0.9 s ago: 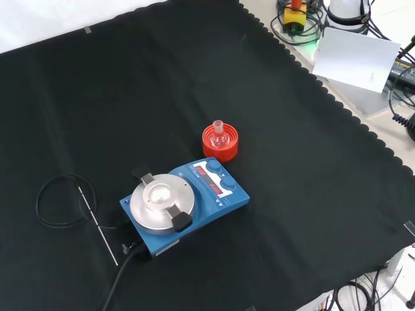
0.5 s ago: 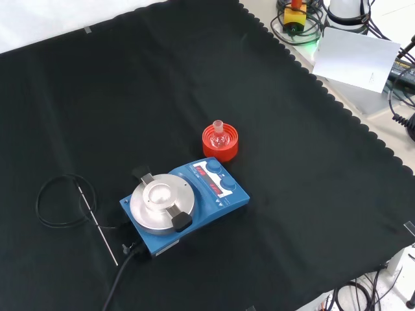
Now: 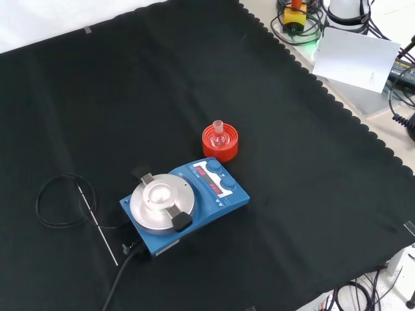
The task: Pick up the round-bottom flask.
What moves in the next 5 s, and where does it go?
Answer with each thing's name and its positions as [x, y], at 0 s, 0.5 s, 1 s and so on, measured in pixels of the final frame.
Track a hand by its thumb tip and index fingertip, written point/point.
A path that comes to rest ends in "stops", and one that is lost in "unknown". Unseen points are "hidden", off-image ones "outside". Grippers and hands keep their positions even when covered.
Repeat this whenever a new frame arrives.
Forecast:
white five-fingered robot hand: outside outside outside outside outside [205, 51]/[174, 47] [213, 63]/[181, 60] [222, 76]/[187, 74] [220, 87]/[186, 85] [226, 98]/[193, 98] [231, 109]/[199, 110]

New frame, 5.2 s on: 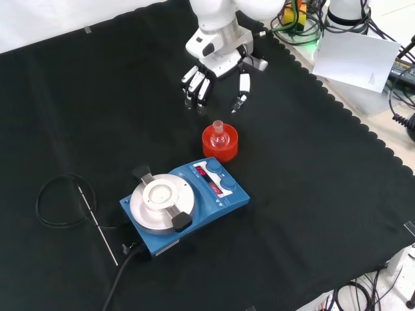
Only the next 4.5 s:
round-bottom glass flask: [219, 135] [219, 135] [219, 135] [219, 135] [219, 135] [219, 135] [219, 135] [216, 133] [213, 119] [211, 111]
white five-fingered robot hand: [232, 113]/[201, 114] [231, 119]/[200, 120] [229, 126]/[200, 126] [228, 129]/[201, 129] [227, 130]/[204, 129] [226, 131]/[206, 130] [225, 131]/[207, 130] [225, 127]/[207, 125] [223, 114]/[204, 111] [222, 106]/[203, 103]

